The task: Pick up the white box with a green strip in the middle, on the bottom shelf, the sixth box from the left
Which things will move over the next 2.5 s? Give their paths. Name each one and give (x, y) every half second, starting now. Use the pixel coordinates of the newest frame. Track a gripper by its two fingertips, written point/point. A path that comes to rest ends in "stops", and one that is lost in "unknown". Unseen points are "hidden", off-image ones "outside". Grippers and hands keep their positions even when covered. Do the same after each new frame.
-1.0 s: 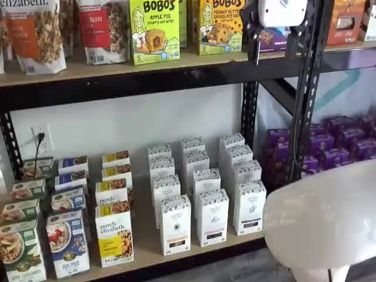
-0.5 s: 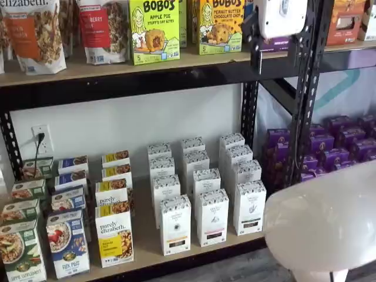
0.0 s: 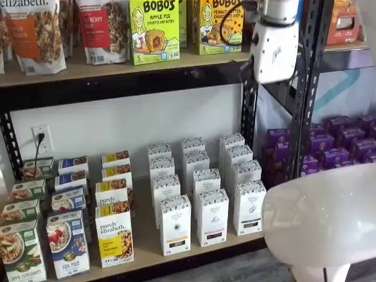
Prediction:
white robot gripper with black fingers: (253, 109)/(286, 104) (251, 149)/(278, 143) (242, 164)/(268, 159) (233, 179)/(258, 174) (231, 188)/(255, 183) (231, 190)/(253, 185)

